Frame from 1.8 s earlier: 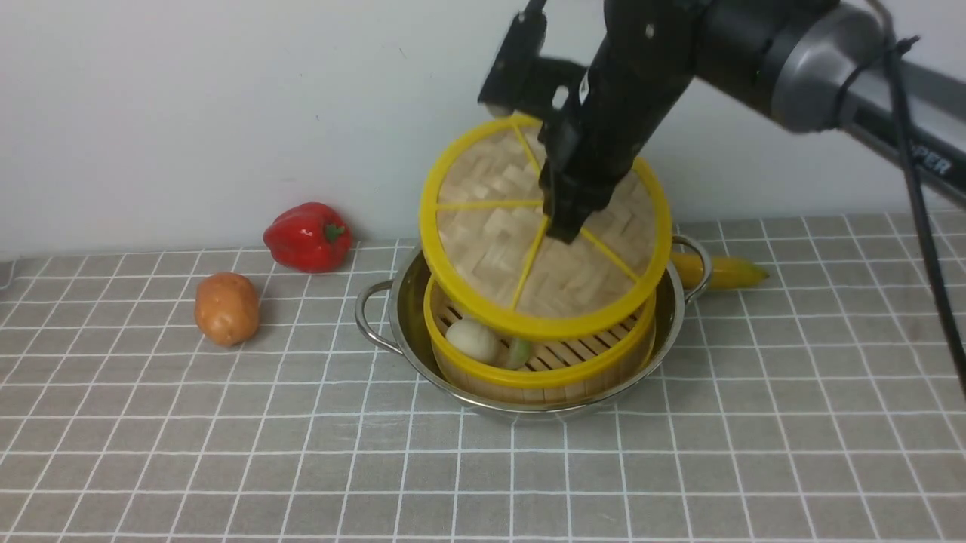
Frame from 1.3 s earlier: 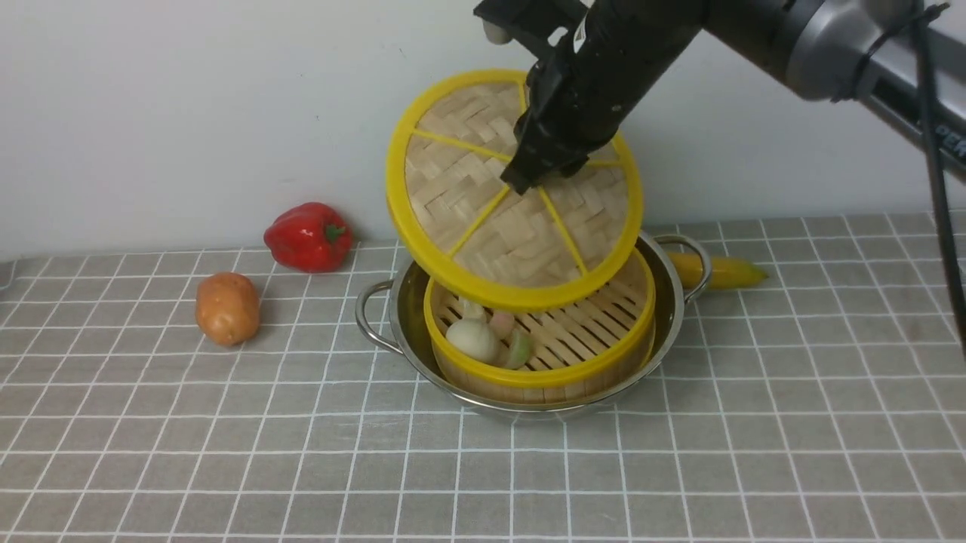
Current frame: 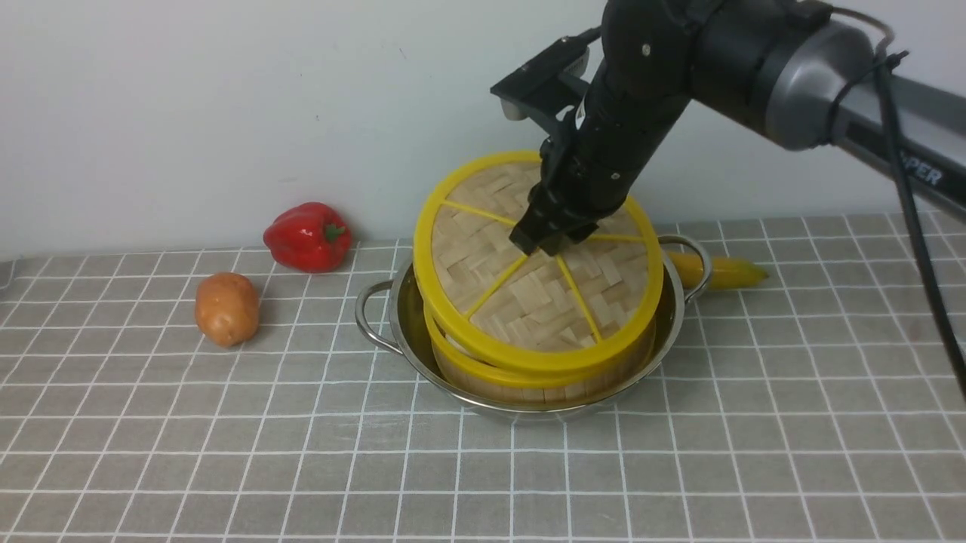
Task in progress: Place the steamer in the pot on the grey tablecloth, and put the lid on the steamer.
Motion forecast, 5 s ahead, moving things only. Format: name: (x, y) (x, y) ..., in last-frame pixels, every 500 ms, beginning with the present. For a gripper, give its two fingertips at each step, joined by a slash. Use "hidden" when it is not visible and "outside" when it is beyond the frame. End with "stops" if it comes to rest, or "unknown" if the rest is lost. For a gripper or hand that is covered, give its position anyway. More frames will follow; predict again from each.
yellow-rimmed woven bamboo lid: (537, 262) (535, 262) (536, 265) (536, 273) (536, 278) (534, 279) (516, 253) (519, 237) (532, 246) (545, 274) (539, 273)
robot's right gripper: (549, 243)/(561, 232) (544, 241)/(556, 230) (543, 240)/(555, 229) (544, 242)/(555, 230) (537, 251)/(547, 240) (535, 250)/(545, 237) (523, 234)/(533, 222) (528, 212)/(539, 199) (528, 207)/(540, 196) (556, 252)/(567, 240) (542, 245)/(552, 232)

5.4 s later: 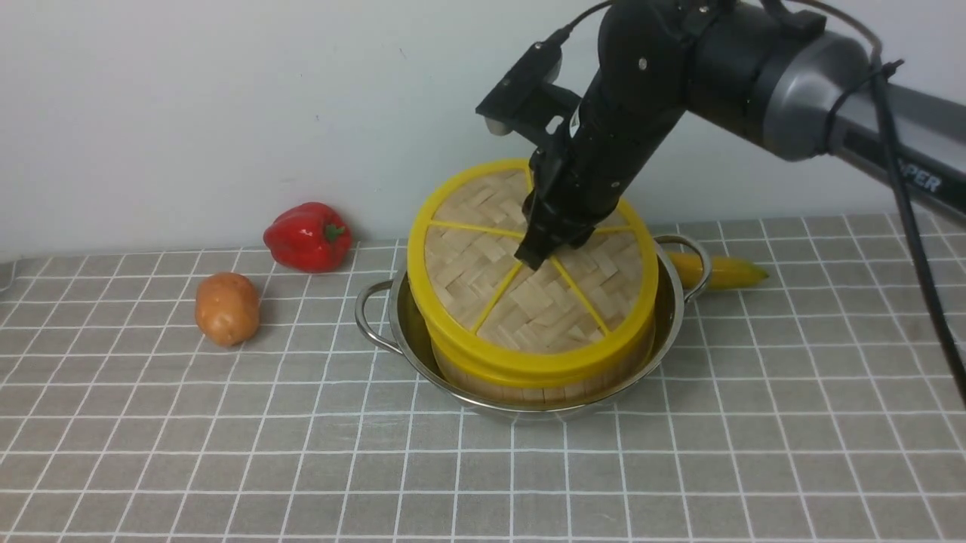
yellow-rimmed woven bamboo lid: (533, 268) (536, 293) (536, 293) (537, 290) (538, 287) (540, 281) (540, 291) (538, 285) (536, 282) (534, 288) (528, 281)
robot's right gripper: (541, 246)/(551, 233) (534, 265)/(543, 252) (534, 260)/(541, 246) (536, 259)/(542, 245) (539, 260)/(544, 245) (541, 252)/(547, 237) (539, 261)/(545, 247) (539, 253)/(544, 238) (533, 251)/(538, 236) (534, 257)/(539, 242) (531, 258)/(535, 244)

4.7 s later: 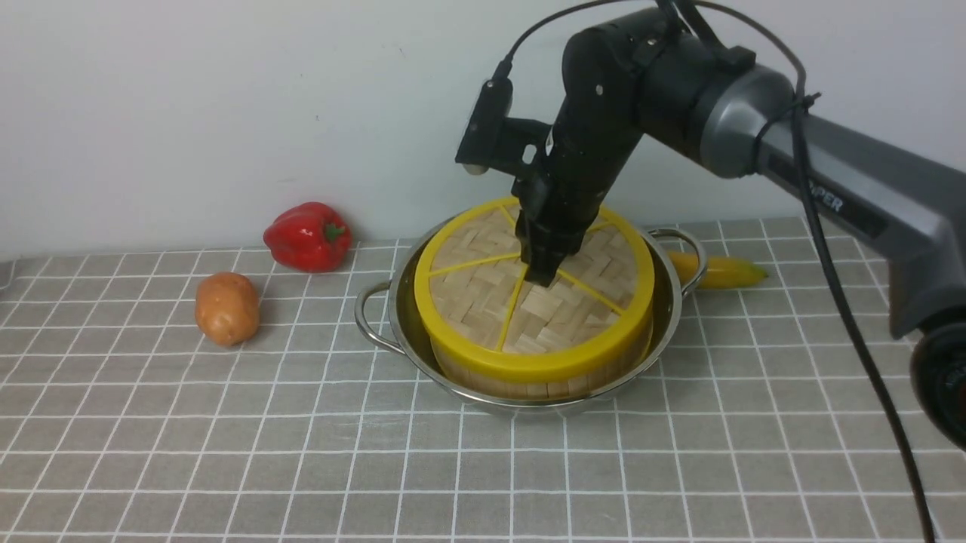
yellow-rimmed woven bamboo lid: (534, 288) (525, 276) stops
bamboo steamer basket: (537, 314) (528, 302) (524, 297) stops
steel two-handled pot: (533, 309) (524, 297) (521, 292) stops
robot's right gripper: (534, 257)/(539, 242) (521, 244)/(526, 230) (517, 239)/(527, 209) (519, 244)/(530, 213) (523, 228)/(534, 198) (524, 220)/(536, 190) (548, 99)/(552, 92) outside outside (879, 167)/(891, 164) outside

